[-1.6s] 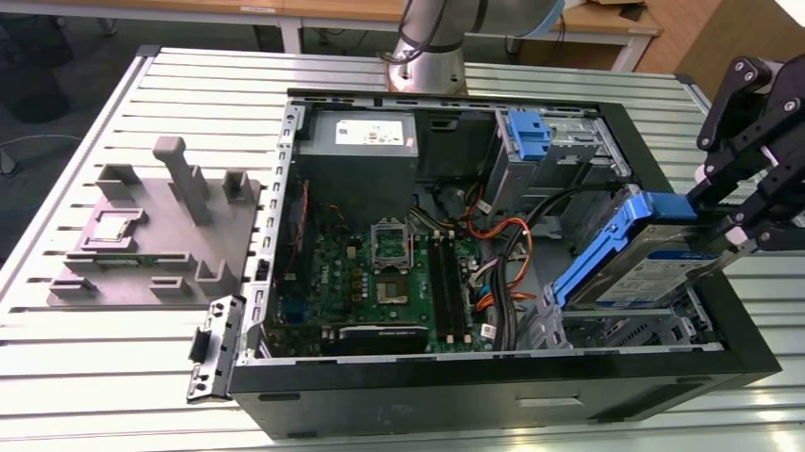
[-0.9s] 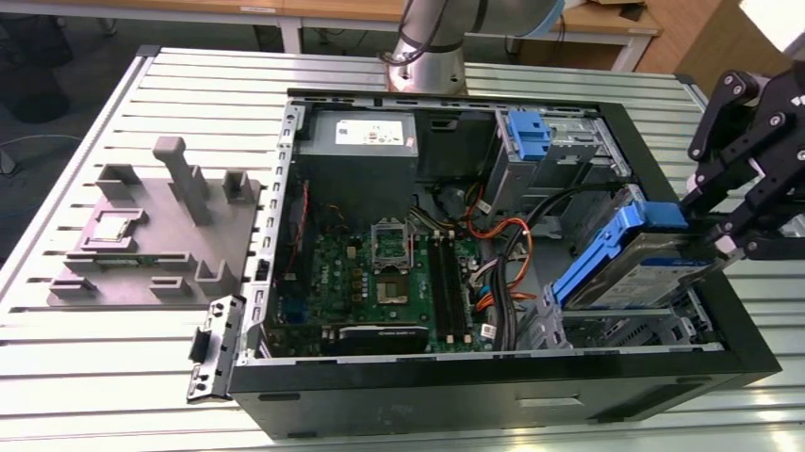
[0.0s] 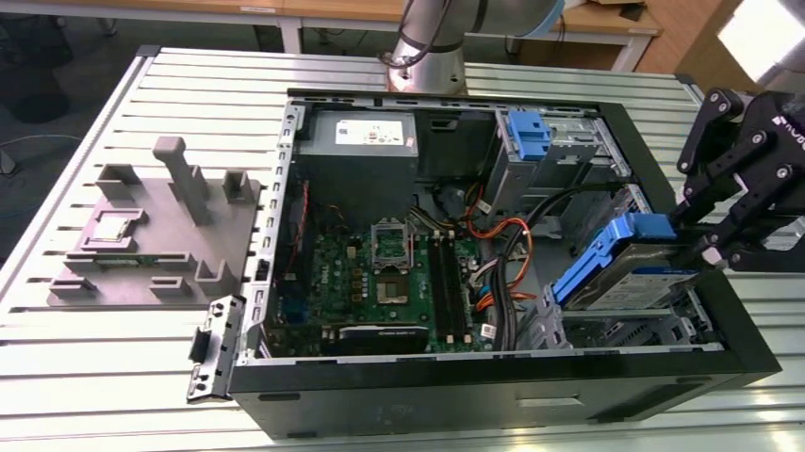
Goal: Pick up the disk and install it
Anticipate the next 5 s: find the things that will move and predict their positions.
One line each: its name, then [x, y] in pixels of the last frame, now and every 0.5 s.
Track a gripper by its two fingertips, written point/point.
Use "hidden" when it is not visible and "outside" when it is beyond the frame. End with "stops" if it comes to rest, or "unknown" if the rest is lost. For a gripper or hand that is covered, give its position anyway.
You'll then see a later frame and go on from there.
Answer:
hard disk in blue caddy: [630, 271] [625, 275] [621, 279] [618, 281] [614, 284] [612, 287] [609, 289] [607, 291] [601, 298] [596, 304] [591, 310]
gripper: [674, 229]/[688, 258] [668, 235]/[682, 264] [663, 241]/[677, 269] [660, 245]/[672, 273] [656, 249]/[669, 277] [653, 253]/[665, 281] [652, 254]/[664, 281] [651, 252]/[665, 284] [650, 246]/[669, 289] [648, 247]/[667, 290] [644, 250]/[663, 292]

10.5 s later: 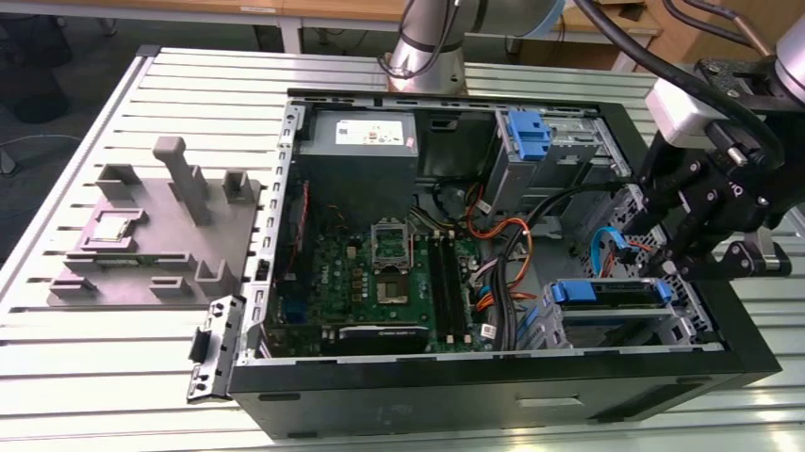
gripper: [641, 232]/[658, 271] [642, 234]/[659, 272] [642, 235]/[658, 274] [640, 238]/[656, 276] [639, 239]/[655, 277] [638, 240]/[654, 278] [637, 241]/[653, 279] [636, 242]/[652, 280] [636, 242]/[652, 280] [636, 243]/[651, 280] [639, 253]/[646, 271]

